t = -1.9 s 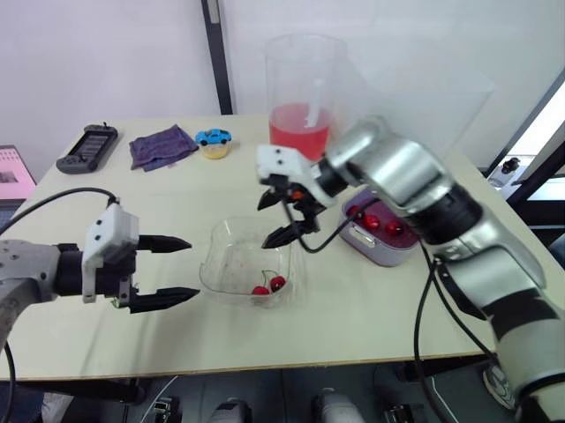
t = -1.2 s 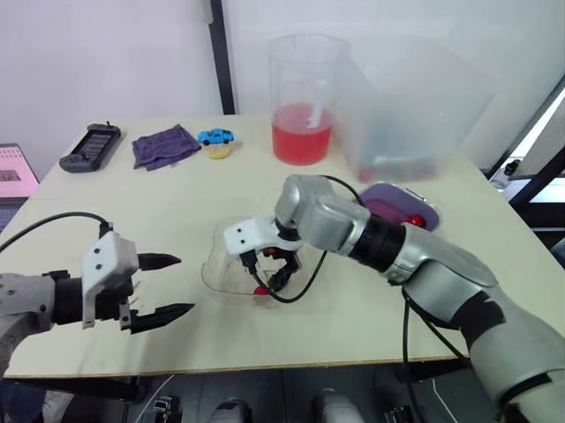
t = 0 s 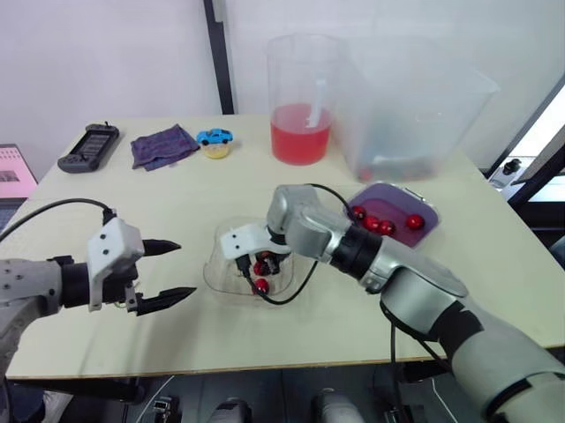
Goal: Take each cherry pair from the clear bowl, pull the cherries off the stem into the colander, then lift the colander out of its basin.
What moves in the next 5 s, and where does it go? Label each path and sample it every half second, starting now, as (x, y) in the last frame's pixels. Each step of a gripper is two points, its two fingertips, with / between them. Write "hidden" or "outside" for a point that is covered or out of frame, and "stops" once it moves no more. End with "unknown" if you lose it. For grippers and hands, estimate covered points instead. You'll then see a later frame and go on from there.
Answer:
red cherry: (262, 268) (256, 213) (232, 133) (242, 118) (239, 120) (237, 122) (236, 128) (244, 141) (260, 158) (262, 160) (266, 181)
red cherry: (260, 286) (243, 248) (211, 159) (226, 138) (220, 138) (215, 139) (214, 143) (222, 155) (235, 171) (242, 175) (237, 182)
green forked cherry stem: (250, 272) (235, 225) (211, 128) (226, 106) (225, 106) (225, 106) (225, 110) (233, 121) (248, 138) (254, 142) (252, 155)
left gripper: (182, 247)/(197, 288) (180, 194)/(202, 227) (172, 104)/(200, 118) (204, 91)/(228, 102) (214, 90)/(230, 97) (224, 89)/(233, 93) (232, 91)/(236, 93) (243, 103)/(247, 105) (262, 120)/(265, 123) (269, 125)/(271, 128) (273, 134)/(275, 137)
right gripper: (258, 262)/(267, 272) (253, 209)/(259, 219) (234, 127)/(229, 140) (246, 111)/(238, 125) (244, 109)/(232, 128) (243, 106)/(226, 132) (262, 116)/(240, 142) (284, 138)/(260, 158) (263, 148)/(242, 168) (253, 152)/(245, 160) (258, 174)/(249, 183)

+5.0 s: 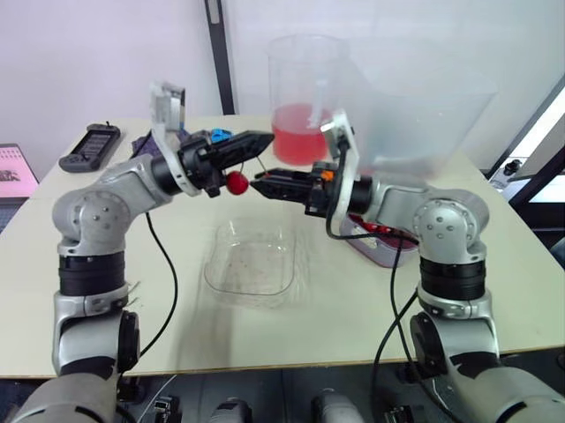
red cherry: (266, 181) (282, 186) (299, 192) (343, 200) (394, 205) hidden hidden hidden hidden hidden hidden
red cherry: (237, 182) (235, 181) (233, 180) (231, 180) (232, 183) (235, 184) (239, 185) (239, 183) (250, 189) (255, 209) (285, 204)
green forked cherry stem: (252, 155) (250, 155) (248, 156) (246, 157) (246, 159) (249, 160) (253, 161) (253, 160) (257, 161) (267, 169) (262, 164)
right gripper: (258, 174)/(249, 183) (274, 181)/(266, 191) (290, 188)/(284, 198) (335, 195)/(328, 207) (367, 196)/(357, 211) (316, 187)/(302, 205) (265, 178)/(246, 200) (240, 175)/(226, 190) (251, 182)/(239, 195) (256, 202)/(246, 214) (286, 197)/(276, 210)

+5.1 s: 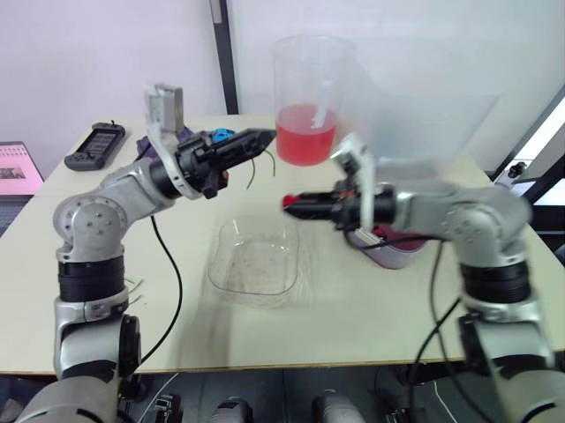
red cherry: hidden (395, 217) (405, 232) (424, 236) (431, 239) (432, 240) (433, 241) (432, 240) (431, 239) (430, 238) hidden
red cherry: (291, 204) (388, 204) hidden (405, 211) (406, 211) (407, 211) (409, 211) hidden hidden hidden hidden
green forked cherry stem: (261, 163) (244, 188) (200, 221) (154, 267) (140, 286) (141, 286) (141, 286) (140, 286) (139, 286) stops
purple colander: (389, 224) (389, 224) (389, 224) (398, 227) (404, 229) (406, 229) (407, 229) (405, 228) (404, 228) (401, 227) (400, 223)
red cherry: hidden (357, 213) (358, 214) (364, 217) (371, 218) (372, 218) (373, 218) (373, 217) stops
red cherry: hidden (416, 222) (416, 222) (424, 226) (431, 228) (432, 229) (433, 229) hidden hidden hidden hidden
left gripper: (275, 130)/(276, 134) (259, 161)/(260, 164) (215, 197)/(216, 200) (163, 246)/(164, 249) (172, 245)/(173, 255) (215, 210)/(216, 232) (259, 174)/(260, 208) (241, 183)/(246, 217) (223, 193)/(233, 227) (214, 198)/(228, 233) (220, 194)/(233, 230)
right gripper: (292, 197)/(282, 209) (391, 194)/(380, 211) (360, 176)/(360, 212) (320, 169)/(327, 207) (357, 188)/(357, 222) (435, 215)/(423, 248) (513, 243)/(489, 273) (457, 230)/(437, 261) (401, 217)/(386, 249) (371, 215)/(360, 243) (379, 227)/(371, 245)

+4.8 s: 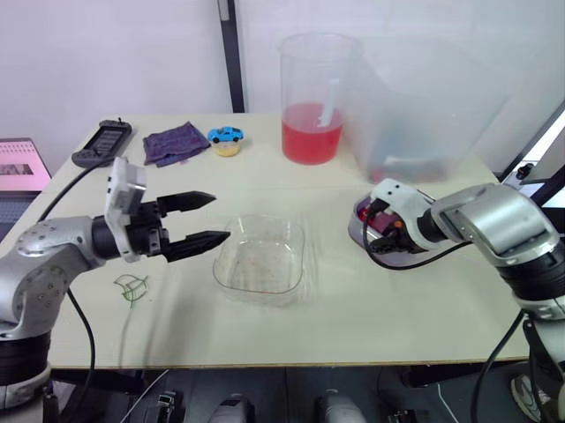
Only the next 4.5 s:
red cherry: hidden hidden hidden hidden (415, 153) (406, 162) (393, 164) (342, 145) (302, 182) (304, 197)
purple colander: (398, 226) (403, 220) (412, 200) (424, 177) (422, 166) (412, 174) (402, 175) (351, 150) (308, 180) (313, 196)
red cherry: (365, 214) (374, 215) (381, 200) (391, 180) (391, 168) (382, 176) (373, 180) (324, 160) (285, 194) (292, 207)
left gripper: (216, 197)/(231, 234) (226, 189)/(237, 224) (241, 190)/(250, 225) (249, 197)/(255, 234) (249, 200)/(253, 237) (246, 201)/(251, 238) (239, 202)/(244, 238) (214, 210)/(226, 245) (183, 222)/(202, 256) (180, 216)/(200, 250)
right gripper: (378, 224)/(368, 246) (381, 232)/(374, 244) (394, 221)/(388, 230) (407, 204)/(401, 215) (403, 193)/(398, 205) (397, 200)/(391, 211) (391, 202)/(386, 212) (350, 177)/(346, 186) (314, 199)/(312, 208) (313, 191)/(315, 221)

